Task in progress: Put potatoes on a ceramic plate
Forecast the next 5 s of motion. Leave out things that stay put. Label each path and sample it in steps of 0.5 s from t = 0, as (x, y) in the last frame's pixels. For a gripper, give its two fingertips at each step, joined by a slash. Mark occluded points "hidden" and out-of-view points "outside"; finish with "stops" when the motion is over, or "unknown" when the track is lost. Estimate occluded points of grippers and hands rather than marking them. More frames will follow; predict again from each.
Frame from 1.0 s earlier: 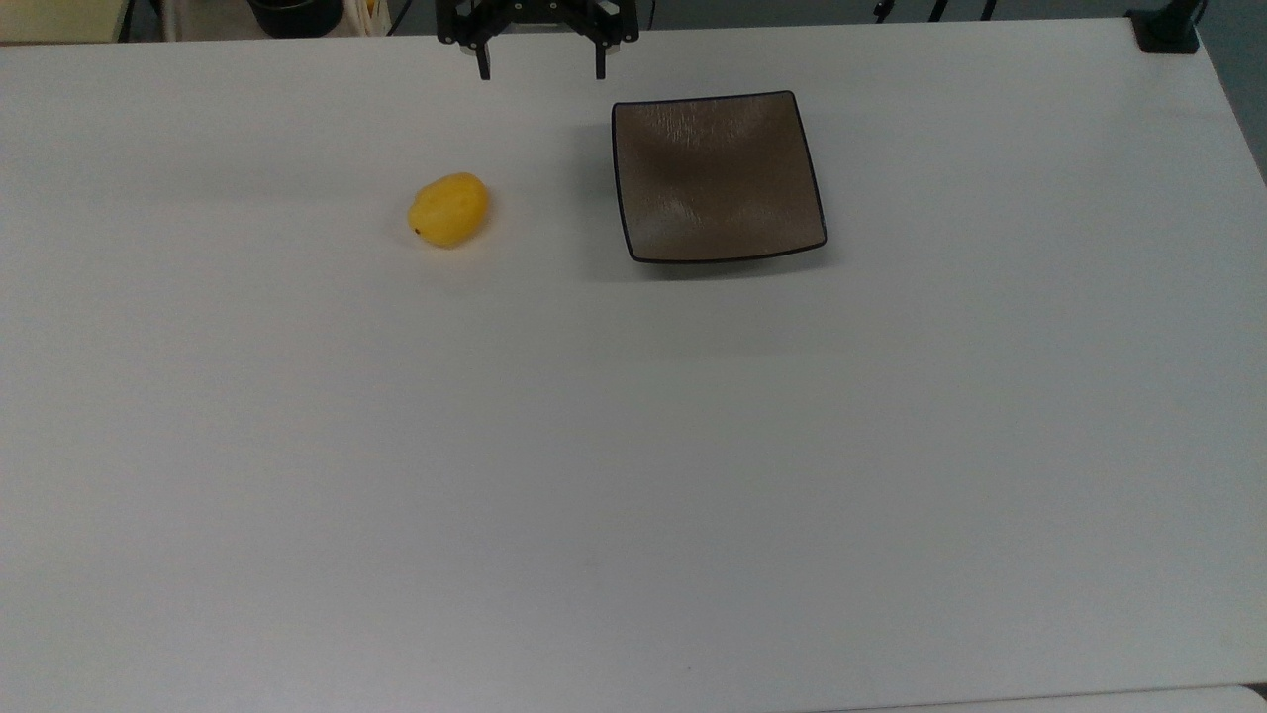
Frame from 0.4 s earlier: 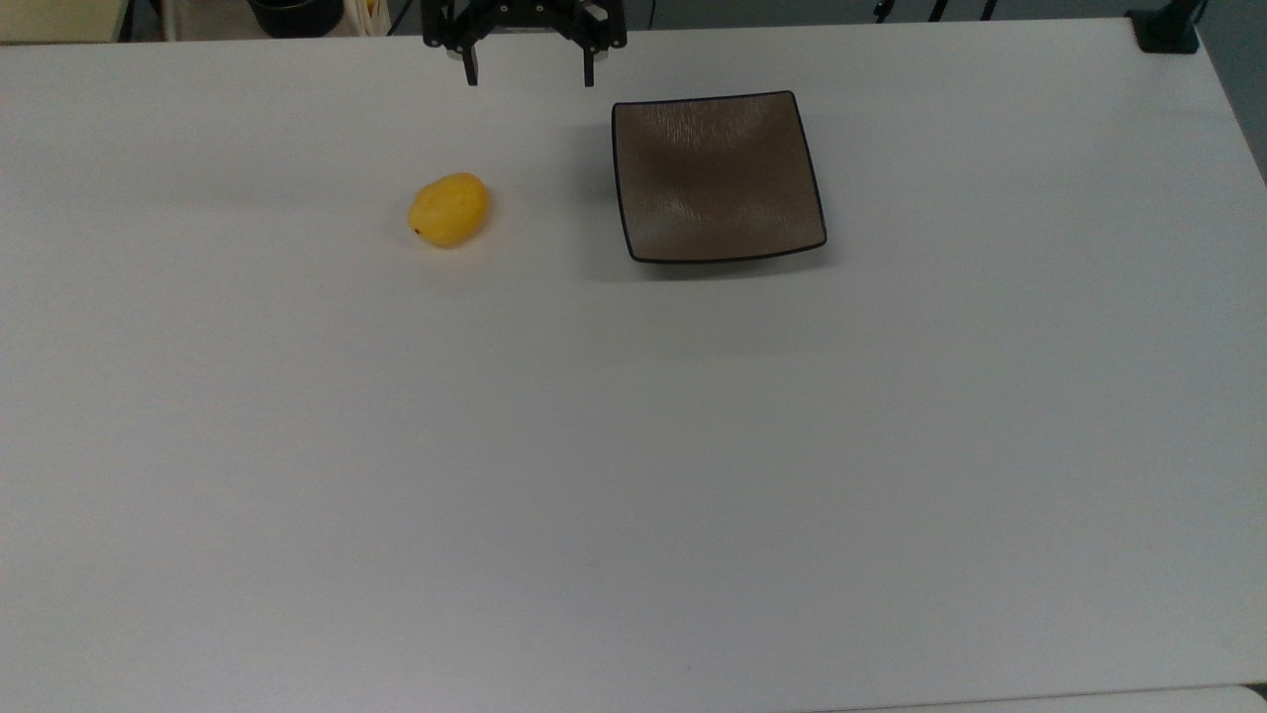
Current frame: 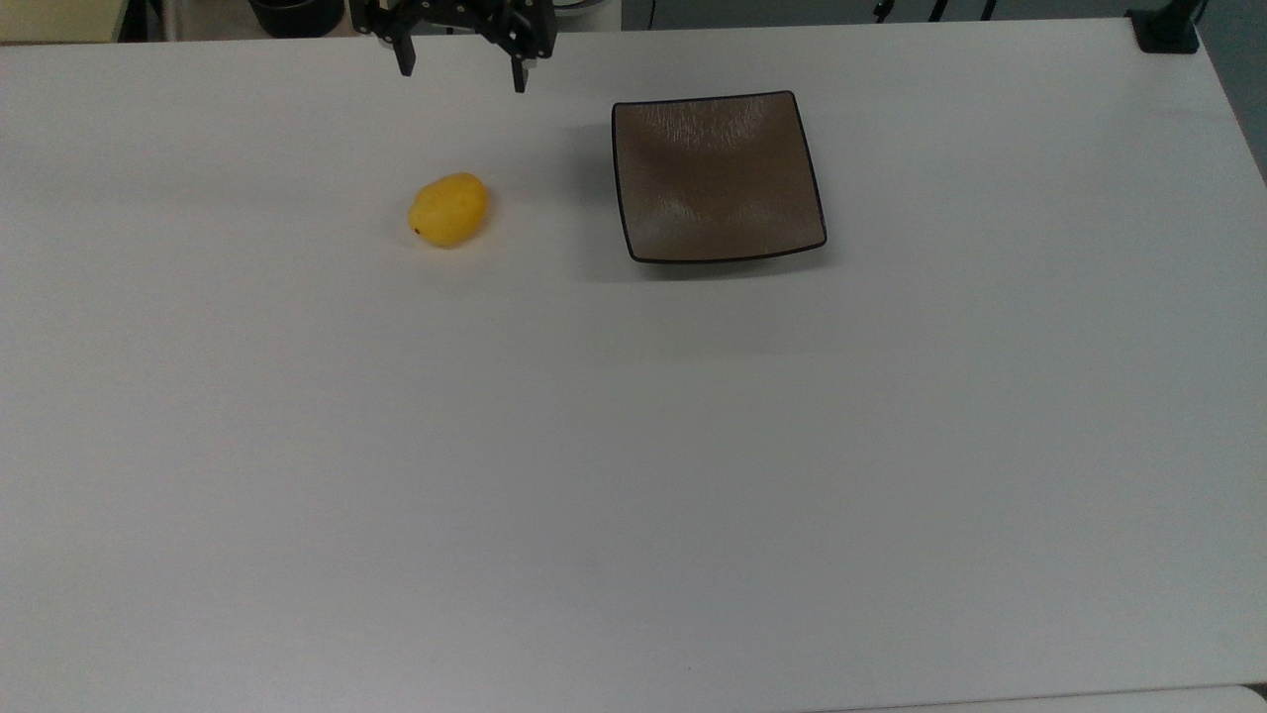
yellow potato: (449, 210) (449, 210) (449, 210) (438, 208) (426, 202) (476, 150) (627, 133) (681, 153) (708, 169) (745, 162) (714, 174)
gripper: (415, 70)/(516, 83) (411, 137)/(485, 173) (408, 163)/(471, 204) (419, 188)/(466, 224) (410, 187)/(452, 218) (460, 131)/(507, 161) (610, 117)/(666, 137) (662, 139)/(717, 159) (669, 153)/(730, 176) (663, 145)/(734, 171) (618, 93)/(713, 88)

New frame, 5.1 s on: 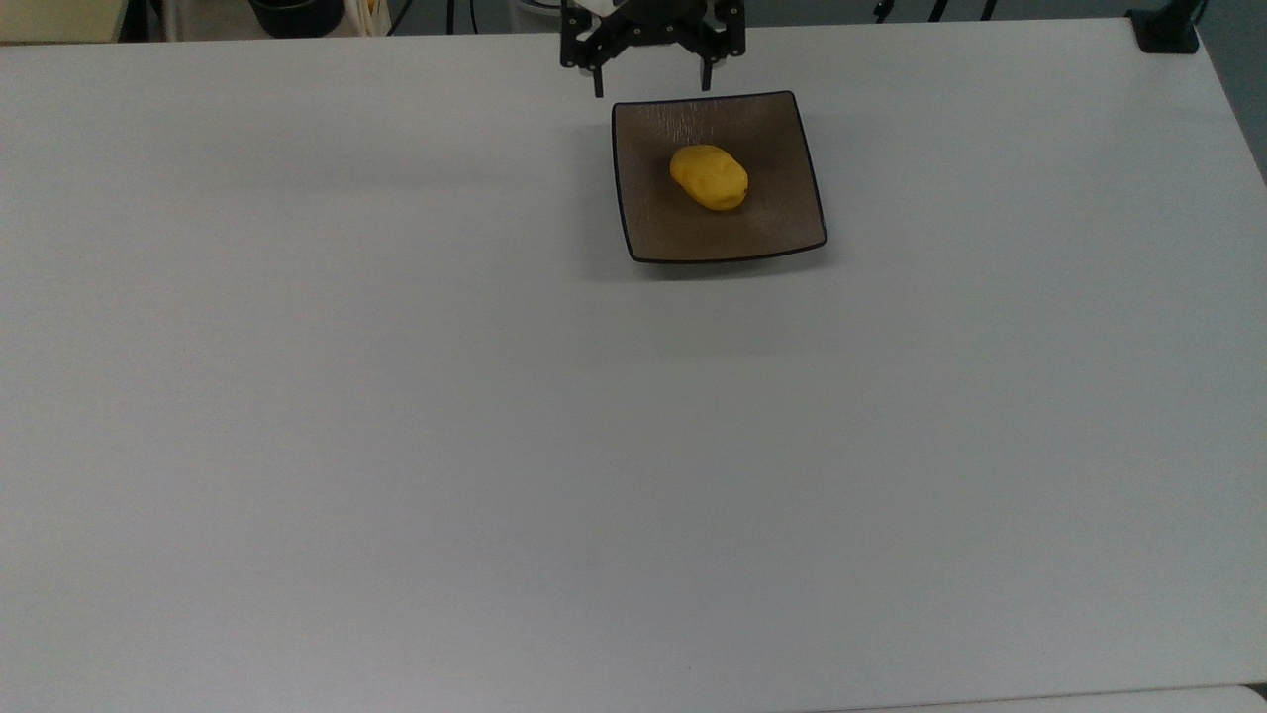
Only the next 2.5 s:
gripper: (599, 85)/(696, 77) (507, 35)/(609, 27) (483, 64)/(585, 61) (496, 77)/(599, 72) (491, 75)/(594, 72) (475, 75)/(578, 73)

